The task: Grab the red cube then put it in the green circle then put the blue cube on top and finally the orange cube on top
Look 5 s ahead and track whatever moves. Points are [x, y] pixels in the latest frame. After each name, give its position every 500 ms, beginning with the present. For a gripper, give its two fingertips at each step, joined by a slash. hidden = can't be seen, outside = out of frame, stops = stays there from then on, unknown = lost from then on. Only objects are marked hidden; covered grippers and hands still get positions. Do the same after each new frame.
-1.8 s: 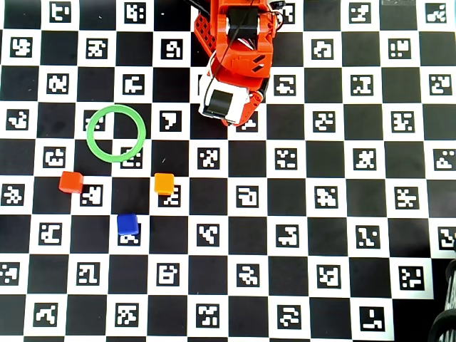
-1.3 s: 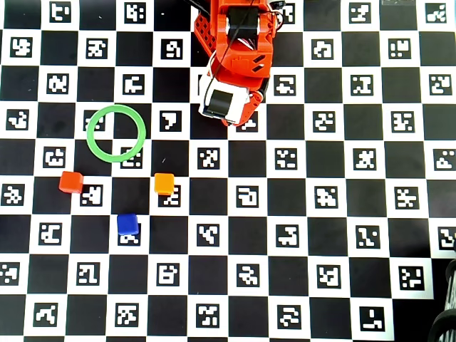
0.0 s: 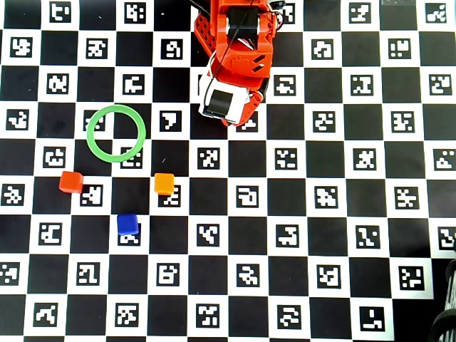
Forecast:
red robot gripper: [227, 120]/[229, 124] [227, 120]/[230, 124] [228, 120]/[230, 124] [229, 118]/[232, 123] [234, 107]/[238, 112] [173, 125]/[178, 140] [85, 148]/[93, 177] [71, 167]/[74, 198] [67, 173]/[63, 208] [67, 172]/[58, 209] [67, 171]/[58, 204]

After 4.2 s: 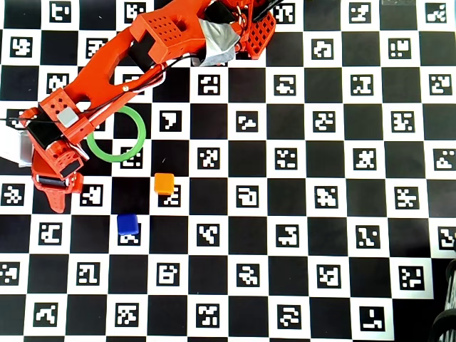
red robot gripper: [66, 173]/[59, 209] [68, 172]/[57, 208] [67, 171]/[58, 202] [66, 170]/[59, 196] [66, 169]/[60, 190] [93, 135]/[92, 157] [107, 121]/[109, 142] [113, 118]/[115, 140] stops

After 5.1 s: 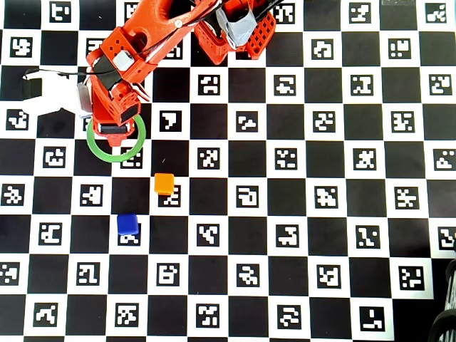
red robot gripper: [116, 119]/[116, 142] [116, 119]/[117, 145] [109, 119]/[108, 149] [103, 120]/[100, 154] [108, 159]/[106, 196] [116, 197]/[115, 235] [123, 211]/[122, 248] [127, 214]/[126, 253] [129, 214]/[130, 255] [129, 215]/[129, 258] [127, 209]/[126, 246]

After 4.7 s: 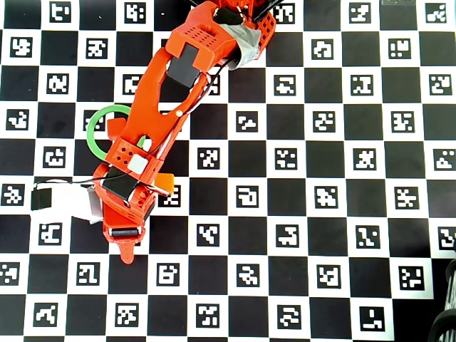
red robot gripper: [128, 217]/[128, 261] [126, 204]/[126, 237] [123, 192]/[124, 213] [106, 137]/[106, 158] [105, 117]/[107, 139] [107, 117]/[108, 138] [108, 117]/[108, 139] [111, 117]/[112, 138] stops

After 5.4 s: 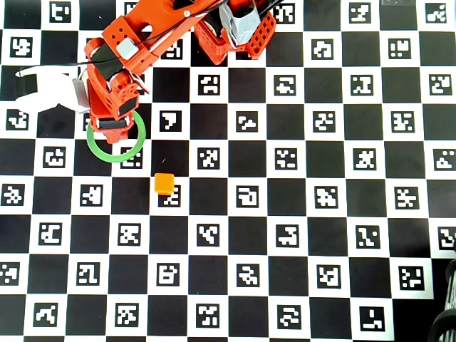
red robot gripper: [113, 116]/[113, 139] [114, 115]/[114, 138] [114, 115]/[115, 138] [115, 115]/[115, 145] [112, 112]/[116, 147] [132, 136]/[135, 171] [167, 164]/[167, 199] [167, 170]/[168, 205] [167, 173]/[167, 212] [165, 173]/[164, 209] [163, 171]/[162, 194]

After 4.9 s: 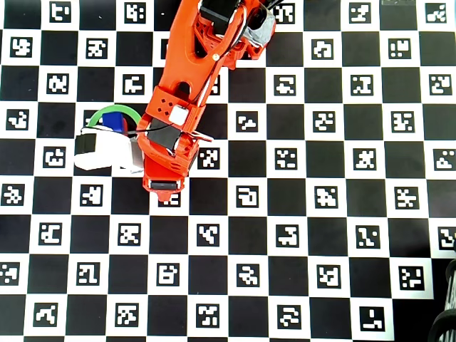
red robot gripper: [165, 173]/[164, 196] [154, 163]/[153, 186] [124, 140]/[124, 162] [107, 123]/[108, 144] [107, 116]/[109, 138] [107, 110]/[110, 132] [111, 109]/[115, 131] [110, 110]/[113, 133] [109, 111]/[111, 134] [109, 111]/[111, 137] [109, 111]/[111, 140]

